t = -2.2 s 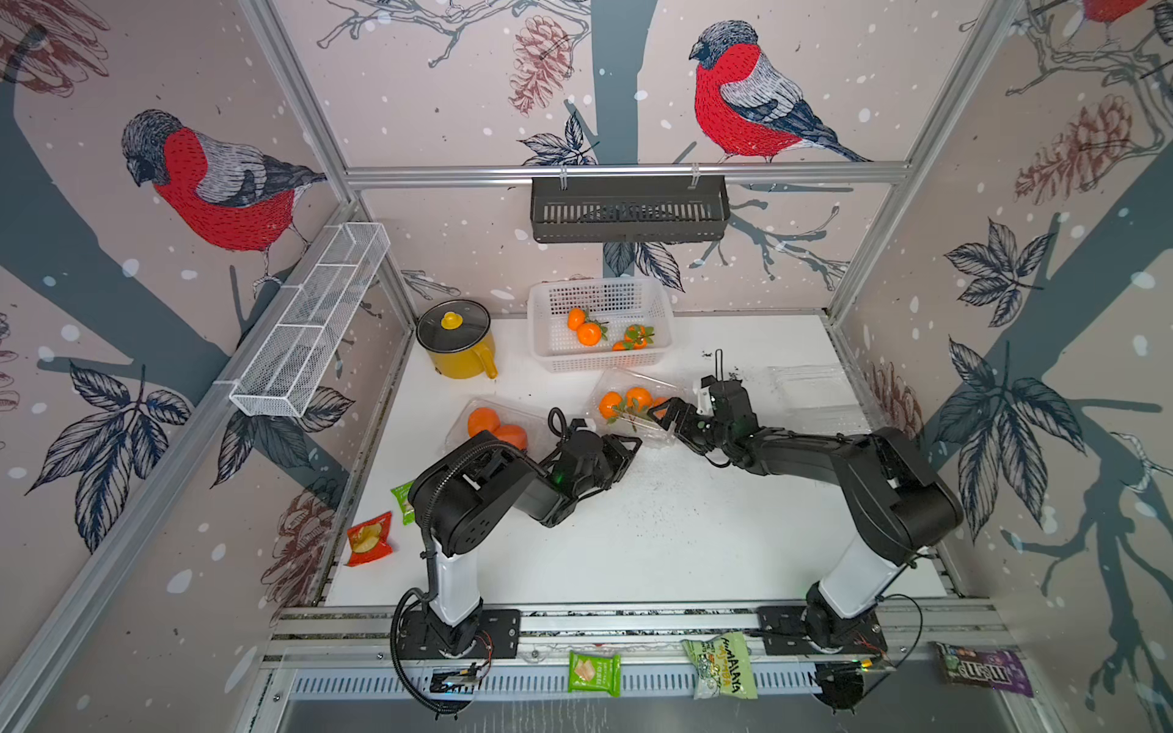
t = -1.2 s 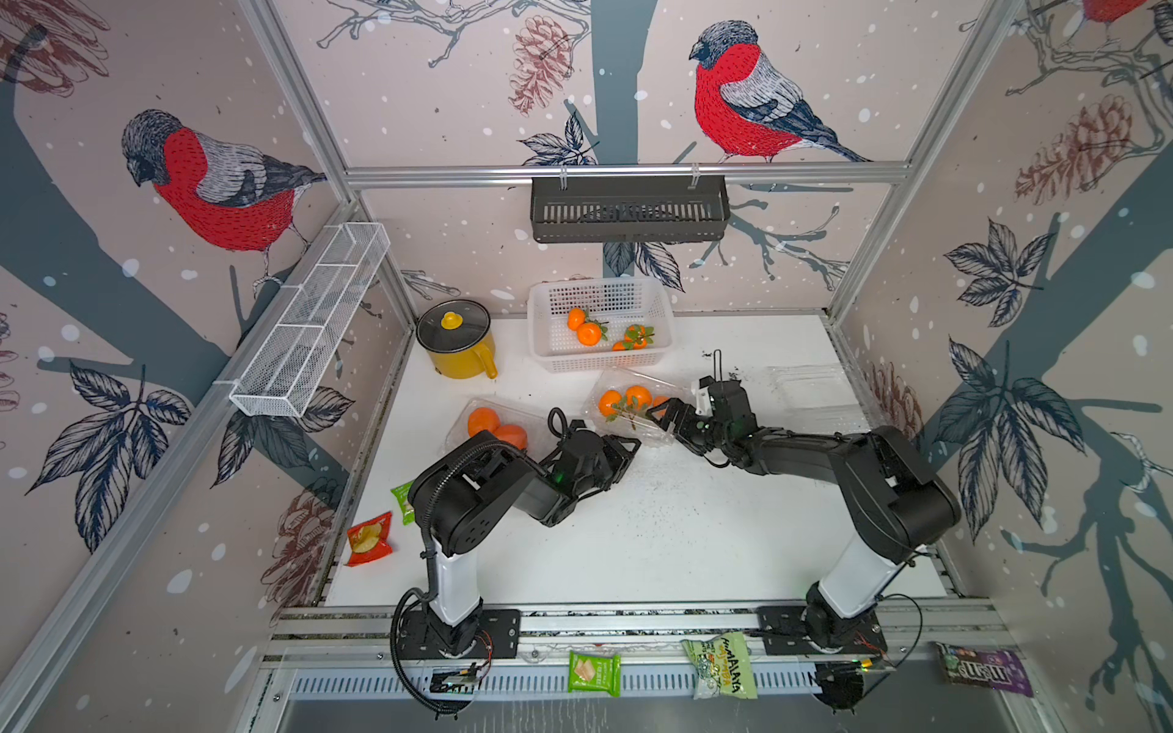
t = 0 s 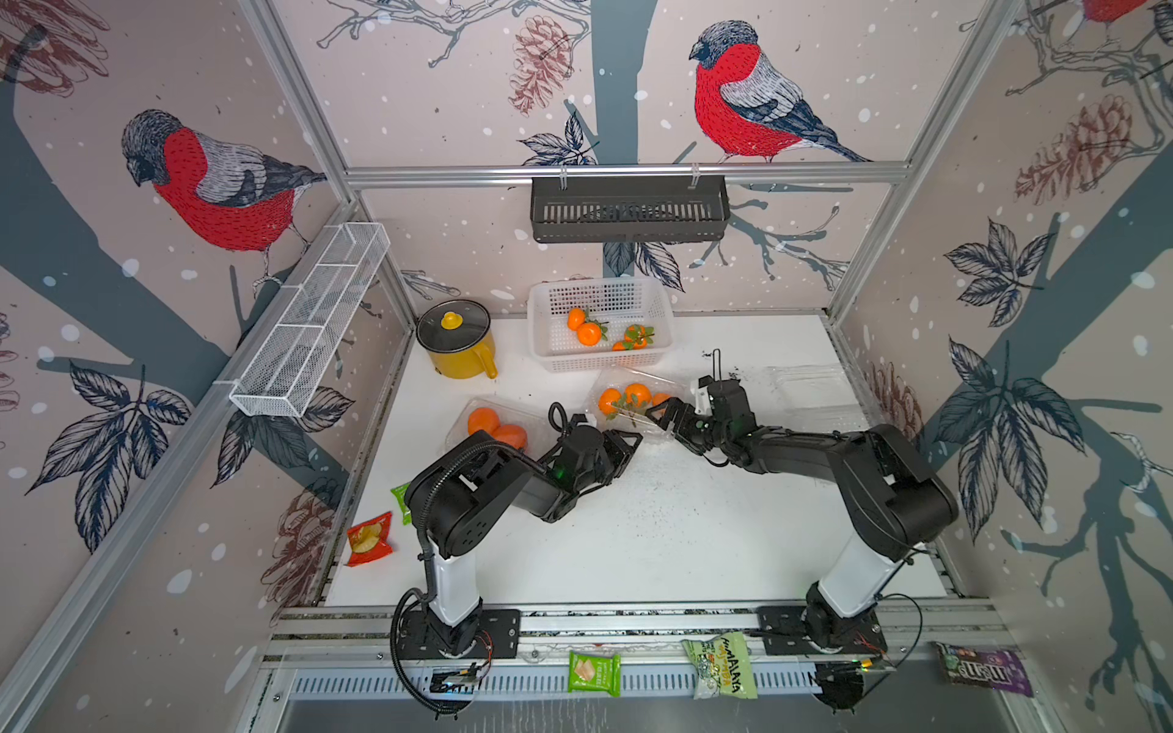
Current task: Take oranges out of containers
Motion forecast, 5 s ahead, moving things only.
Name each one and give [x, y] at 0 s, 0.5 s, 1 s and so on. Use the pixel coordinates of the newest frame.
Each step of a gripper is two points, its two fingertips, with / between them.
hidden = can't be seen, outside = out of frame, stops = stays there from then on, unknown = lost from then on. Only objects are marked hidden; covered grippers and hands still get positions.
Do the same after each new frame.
robot's right gripper: [647, 413]/[671, 432] [647, 414]/[670, 433] [645, 413]/[669, 432] [646, 413]/[669, 432] [645, 414]/[668, 433] [643, 418]/[666, 437] [644, 418]/[667, 437] [675, 389]/[705, 407] [663, 364]/[693, 373] [643, 375]/[672, 376] [640, 389]/[669, 390]

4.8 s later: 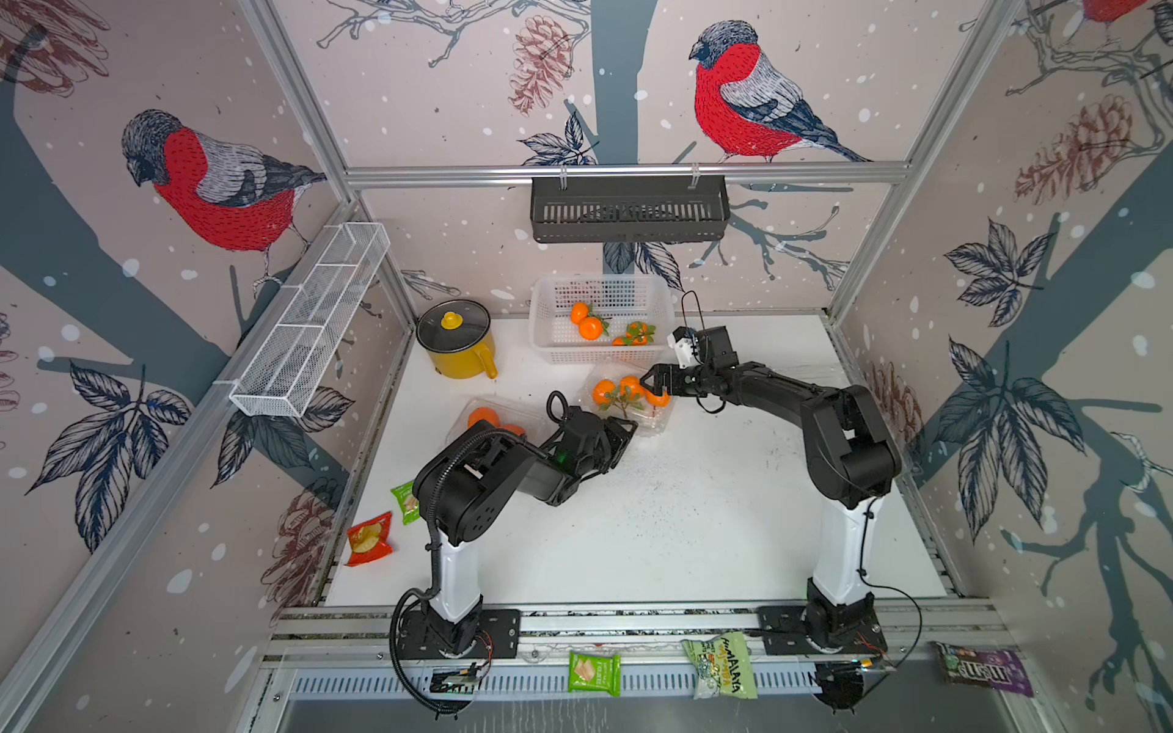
clear plastic clamshell container: [627, 398] [635, 402] [644, 406] [651, 407] stops
pair of oranges on a leafy stem: [618, 392] [628, 394] [637, 396] stops
small orange: [656, 394] [662, 402] [669, 411] [677, 417] stops
robot's left gripper: [626, 440]/[636, 424] [627, 438]/[633, 427] [627, 439]/[632, 428] [631, 434]/[637, 423] [633, 437]/[640, 425] [635, 438]/[643, 425] [638, 437]/[645, 424] [637, 435]/[645, 422] [644, 433]/[651, 420] [656, 429]/[663, 417] [648, 433]/[654, 420]
robot's right gripper: [640, 383]/[669, 384] [641, 390]/[669, 393] [654, 397]/[685, 402] [676, 401]/[707, 412] [680, 396]/[715, 405] [648, 387]/[683, 386] [639, 389]/[673, 387] [638, 391]/[671, 389] [638, 387]/[672, 386] [639, 385]/[673, 386] [661, 382]/[697, 385]

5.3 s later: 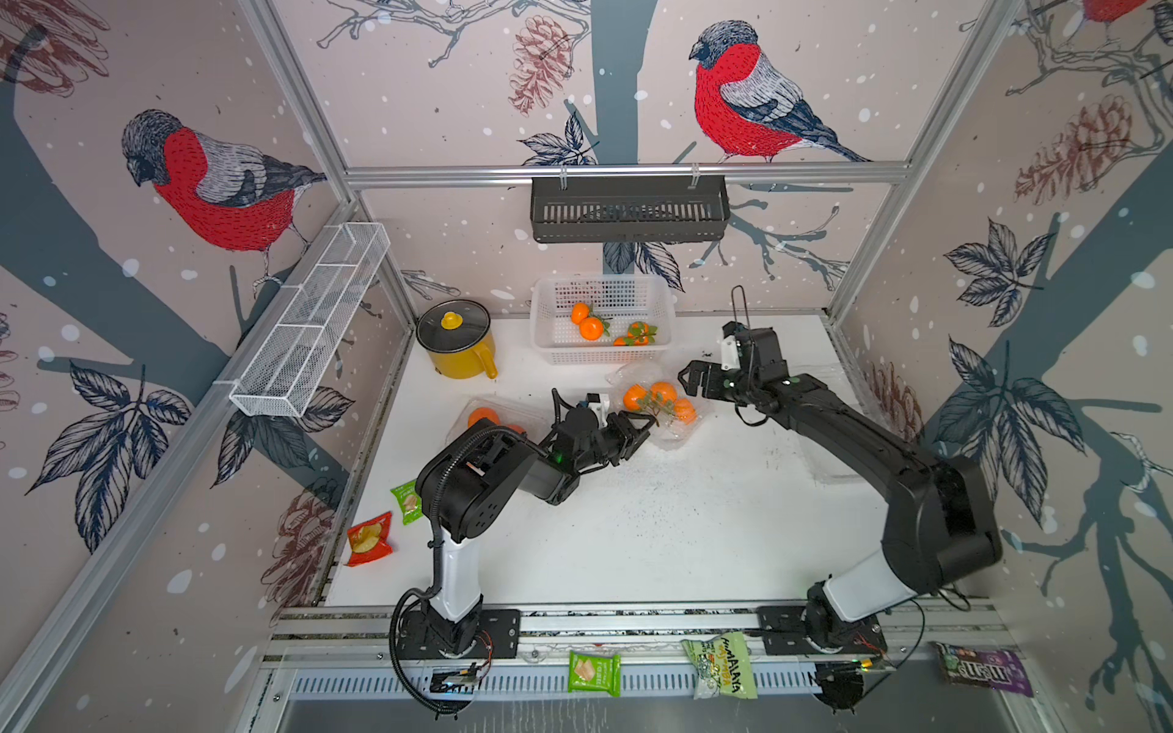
clear plastic clamshell container: [660, 405] [662, 405] [668, 405] [679, 405] [682, 401] [679, 425] [675, 448] stops
pair of oranges on a leafy stem: [649, 396] [650, 400] [656, 402] [668, 398] [669, 396] [665, 431] [661, 465] [660, 465] [660, 467] [658, 465] [657, 453]
small orange: [686, 410] [687, 413] [693, 411] [706, 404] [707, 403] [704, 427] [699, 450] [692, 445] [693, 449] stops
robot's left gripper: [649, 432]/[655, 419] [649, 412]/[655, 400] [669, 374]/[679, 363] [666, 376]/[677, 365] [669, 370]/[680, 358] [669, 365]/[679, 354] [670, 357]/[681, 345] [660, 352]/[680, 339] [610, 426]/[638, 414] [612, 457]/[638, 440] [631, 444]/[656, 426]
robot's right gripper: [681, 376]/[718, 382] [699, 396]/[729, 413] [695, 441]/[725, 458] [700, 425]/[728, 440] [716, 420]/[738, 435] [701, 437]/[713, 441] [713, 467]/[732, 468] [702, 424]/[744, 429] [671, 466]/[698, 467] [664, 475]/[683, 477] [665, 463]/[671, 465]

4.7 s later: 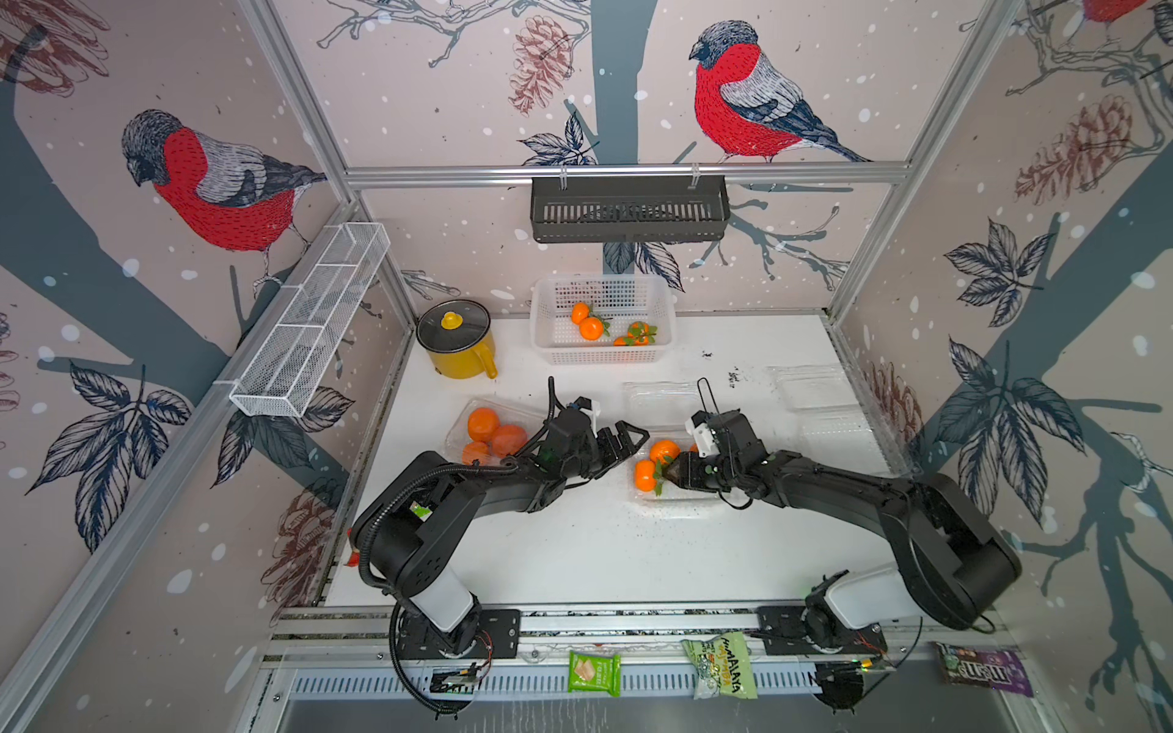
clear plastic clamshell container: [669, 449] [674, 437] [678, 424] [680, 420] [680, 420] [680, 420] [680, 420] [680, 420] [678, 429] [676, 444] [676, 445]
pair of oranges on a leafy stem: [656, 464] [657, 445] [660, 426] [656, 409] [641, 332] [615, 316] [602, 329] stops
robot's left gripper: [622, 454]/[648, 435] [633, 441]/[657, 422] [619, 409]/[647, 393] [605, 407]/[636, 393] [575, 350]/[611, 336] [573, 356]/[610, 344] [577, 367]/[614, 355] [600, 405]/[632, 391] [634, 436]/[664, 423] [641, 454]/[670, 441] [645, 456]/[675, 442]
robot's right gripper: [663, 473]/[678, 475] [668, 459]/[670, 460] [672, 414]/[674, 415] [671, 406]/[673, 406] [650, 319]/[652, 319] [620, 306]/[624, 308] [626, 307]/[638, 312] [663, 366]/[687, 370] [693, 465]/[712, 468] [691, 477]/[707, 480] [696, 465]/[708, 468]

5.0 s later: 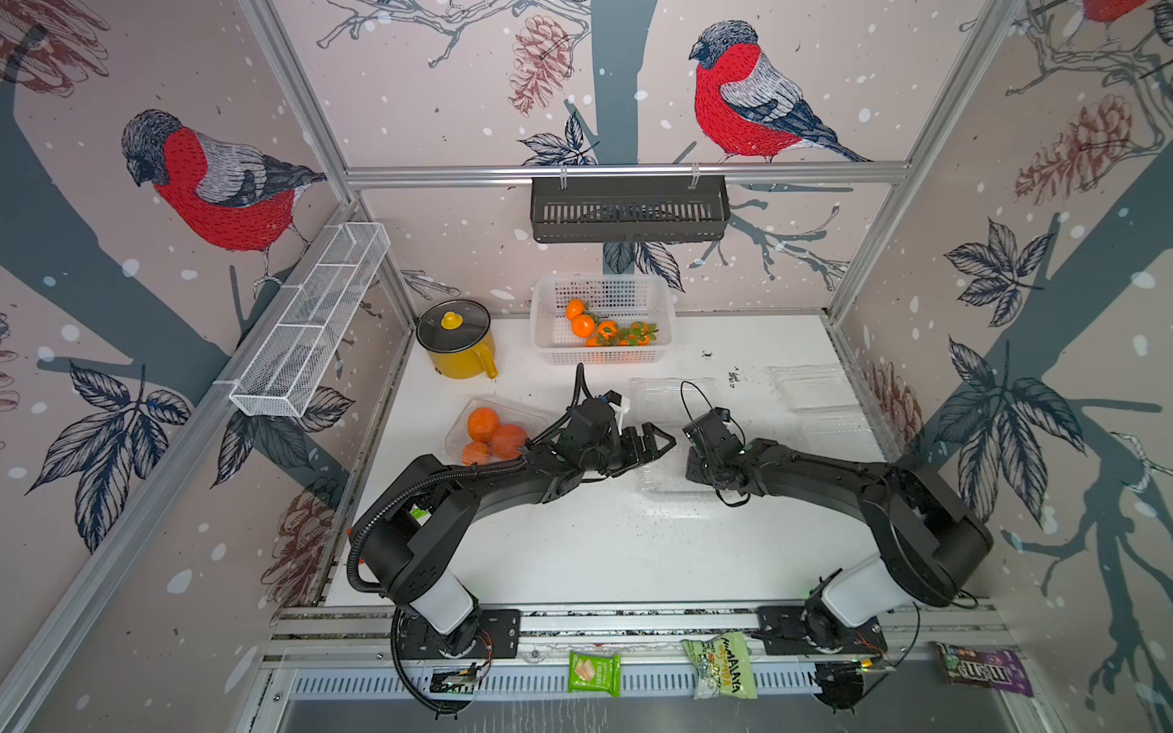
clear plastic clamshell container: [676, 445] [676, 442] [680, 443] [678, 440] [706, 431] [704, 418] stops
small orange: hidden hidden hidden hidden hidden [684, 334] [634, 302] [641, 315] stops
robot's left gripper: [645, 456]/[675, 442] [646, 454]/[676, 440] [647, 453]/[677, 439] [646, 454]/[677, 440] [648, 449]/[679, 435] [609, 375]/[637, 358] [586, 375]/[612, 355] [589, 385]/[614, 365] [577, 391]/[608, 375] [614, 427]/[647, 415] [642, 434]/[675, 421]
robot's right gripper: [696, 465]/[708, 468] [705, 464]/[709, 465] [707, 465]/[723, 468] [710, 465]/[714, 466] [708, 444]/[709, 444] [676, 352]/[678, 352] [625, 314]/[627, 315] [625, 292]/[640, 300] [668, 355]/[705, 365] [719, 454]/[757, 465] [727, 439]/[742, 445]

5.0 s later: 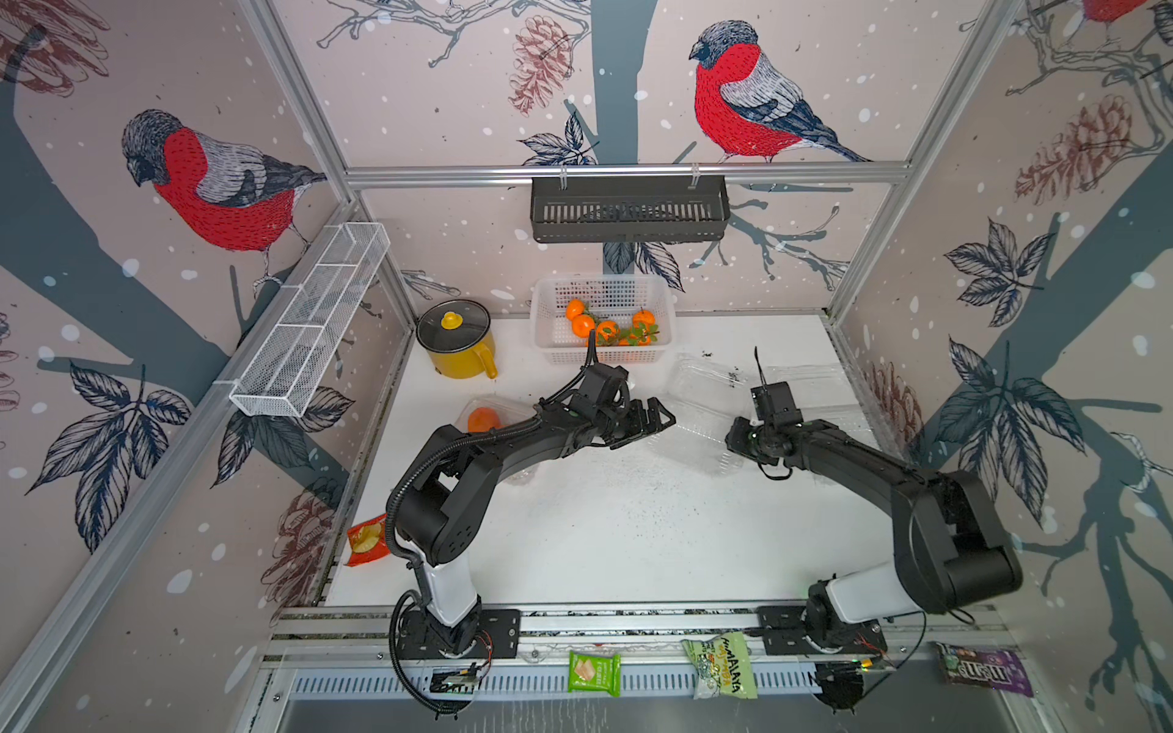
clear plastic clamshell container: [704, 412] [706, 383] stops
clear plastic clamshell with three oranges: [497, 440] [497, 440] [497, 440] [497, 440] [515, 445] [546, 445] [546, 445] [546, 438] [555, 427] stops
robot's left gripper: [642, 434]/[675, 421] [658, 408]/[691, 395] [531, 363]/[575, 351] [405, 437]/[444, 406] [465, 433]/[496, 404] [494, 447]/[525, 419] [489, 419]/[525, 396] [501, 451]/[535, 426] [476, 432]/[511, 405] [513, 398]/[547, 376] [522, 397]/[554, 377]
robot's right gripper: [727, 439]/[742, 445] [734, 374]/[754, 382] [658, 372]/[700, 374] [536, 442]/[570, 439] [540, 424]/[571, 427] [555, 364]/[587, 370] [577, 431]/[612, 434] [560, 419]/[591, 428] [585, 381]/[617, 392] [571, 422]/[595, 436] [571, 415]/[589, 433]

